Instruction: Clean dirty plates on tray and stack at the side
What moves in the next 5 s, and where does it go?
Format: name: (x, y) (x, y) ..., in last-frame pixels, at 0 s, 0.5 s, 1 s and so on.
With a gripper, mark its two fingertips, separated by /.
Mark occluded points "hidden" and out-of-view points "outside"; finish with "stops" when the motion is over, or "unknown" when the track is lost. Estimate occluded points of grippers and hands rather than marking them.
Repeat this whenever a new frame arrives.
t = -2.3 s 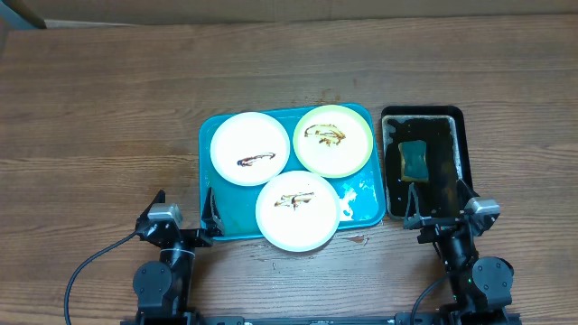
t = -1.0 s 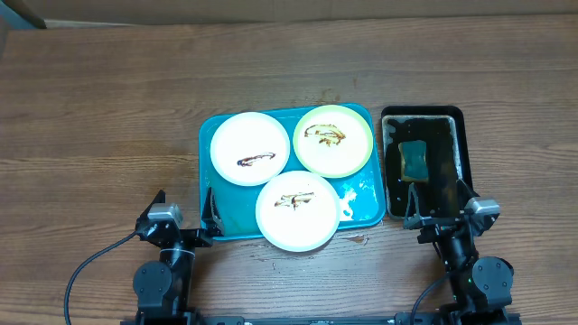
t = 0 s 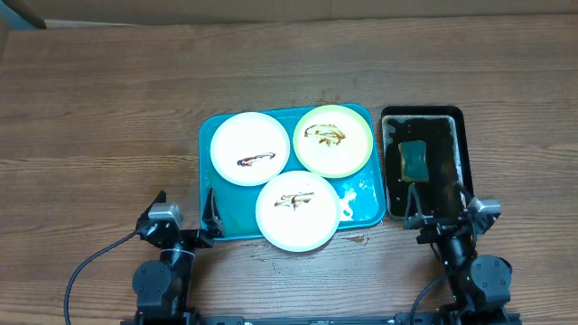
robot's left gripper: (166, 194)/(211, 191) (163, 190)/(211, 189) (166, 186)/(214, 181) (200, 184)/(246, 183) (238, 211)/(268, 211) (255, 223)/(261, 223) (262, 219)/(262, 219) stops
robot's right gripper: (412, 186)/(455, 184) (413, 189)/(456, 192) (408, 177)/(455, 187) (406, 158)/(453, 168) (405, 160)/(451, 170) (405, 160)/(451, 170) (411, 152)/(453, 159) (406, 151)/(434, 154) (403, 158)/(428, 161) (413, 162)/(416, 162) (412, 168)/(414, 168)

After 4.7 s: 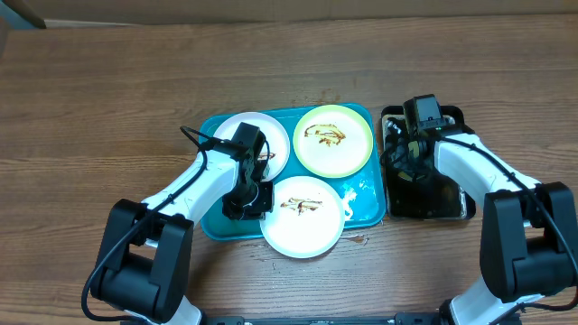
green and yellow sponge: (412, 162) (410, 172) (415, 153) (341, 171) (297, 198) (301, 205) (315, 206) (308, 201) (299, 205) (293, 207) (286, 204)
robot's right gripper: (414, 163)/(416, 163) (411, 169)/(413, 169) (417, 147)/(419, 147) (342, 163)/(344, 163) (288, 198)/(289, 198) (288, 204)/(289, 204) (320, 204)/(321, 204) (306, 201)/(307, 200) (290, 209)/(291, 208) (291, 207)/(292, 207) (284, 199)/(285, 200)

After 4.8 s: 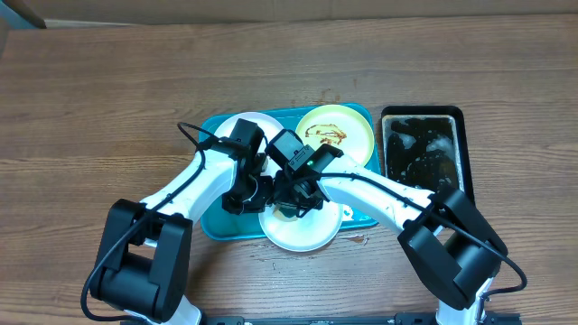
white plate with brown smear: (300, 211) (297, 209) (297, 210) (301, 211) (310, 215) (309, 216) (312, 217) (315, 215) (315, 215) stops
green and yellow sponge: (288, 204) (283, 203) (282, 209) (288, 205) (327, 209) (323, 207) (317, 205) (309, 208) (305, 211) (306, 208) (316, 206)
robot's left gripper: (263, 211)/(263, 211) (259, 208)/(260, 208) (259, 210)/(259, 210) (262, 210)/(262, 210) (270, 212)/(270, 212) (260, 212)/(284, 211) (271, 223)/(279, 222) (275, 212)/(275, 212) stops
robot's right gripper: (286, 202)/(287, 202) (282, 200)/(283, 200) (279, 207)/(280, 208) (292, 201)/(293, 201) (331, 205)/(332, 205) (327, 213)/(328, 213) (314, 200)/(315, 200) (302, 214)/(303, 214) (297, 211)/(298, 210) (294, 210)/(295, 210) (315, 207)/(316, 207)

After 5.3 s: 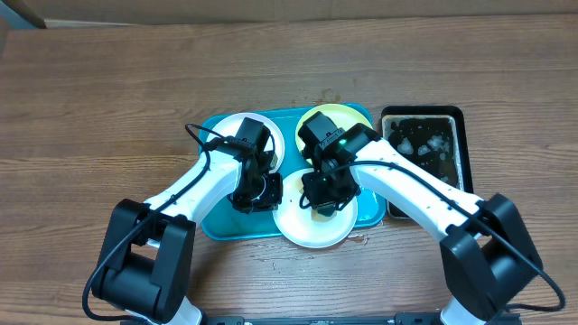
green and yellow sponge: (324, 205) (329, 196) (316, 194) (304, 193) (304, 192) (299, 195) (294, 198) stops
robot's right gripper: (320, 203)/(321, 203) (324, 192)/(325, 191) (323, 195)/(323, 195) (329, 192)/(332, 190) (321, 202)/(322, 202) (290, 207)/(292, 206) (291, 196)/(292, 196) (295, 186)/(296, 187) stops

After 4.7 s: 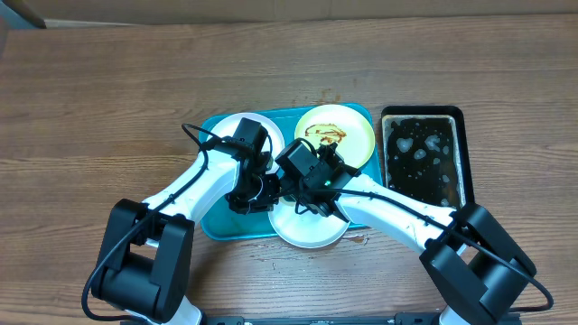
white plate with brown smear: (310, 208) (311, 209) (314, 215) (308, 214) (296, 203) (285, 193) (274, 180) (268, 150) (268, 125) (270, 125) (245, 142)
green and yellow sponge: (293, 192) (293, 196) (312, 206) (339, 212) (359, 204) (379, 195) (405, 181) (423, 171) (424, 171) (422, 168) (422, 157)
robot's left gripper: (271, 209)/(271, 209) (271, 210)/(272, 210) (274, 212)/(274, 212) (267, 210)/(267, 210) (247, 190)/(247, 190) (244, 192)/(244, 192) (230, 160)/(230, 160) (234, 143)/(234, 144) (240, 131)/(241, 131) (239, 130)/(239, 130) (213, 149)/(213, 149)
robot's right gripper: (294, 184)/(295, 185) (298, 191)/(298, 191) (320, 201)/(320, 201) (336, 208)/(337, 208) (358, 184)/(358, 184) (384, 182)/(384, 182) (407, 172)/(408, 172) (433, 163)/(433, 164) (431, 164)/(432, 164) (431, 164)/(432, 164) (424, 141)/(425, 141)

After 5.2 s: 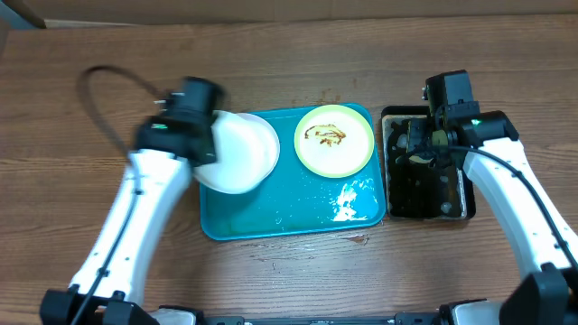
white plate with brown smear: (228, 153) (165, 151) (140, 155) (140, 163) (140, 172) stops
white plate with dark red streak: (239, 150) (239, 150) (239, 150) (239, 150) (239, 150) (239, 150) (239, 150) (239, 150) (241, 152) (247, 157) (252, 162)
green and yellow sponge: (422, 150) (424, 161) (424, 168) (423, 172) (422, 175) (420, 175) (419, 177) (426, 158) (430, 151) stops
robot's left gripper: (179, 153)/(179, 153) (104, 166)/(104, 166) (100, 177)/(100, 177) (98, 183)/(122, 165) (166, 161)/(190, 148) (179, 164)/(205, 153) (185, 164)/(214, 154) (186, 160)/(213, 151) (192, 157)/(218, 149) (205, 169)/(228, 163) (217, 179)/(221, 178)
robot's right gripper: (425, 142)/(426, 142) (428, 158)/(429, 158) (424, 161)/(425, 161) (423, 170)/(424, 170) (422, 173)/(423, 173) (427, 155)/(427, 155) (419, 172)/(419, 172) (431, 141)/(432, 141) (432, 147)/(433, 147) stops

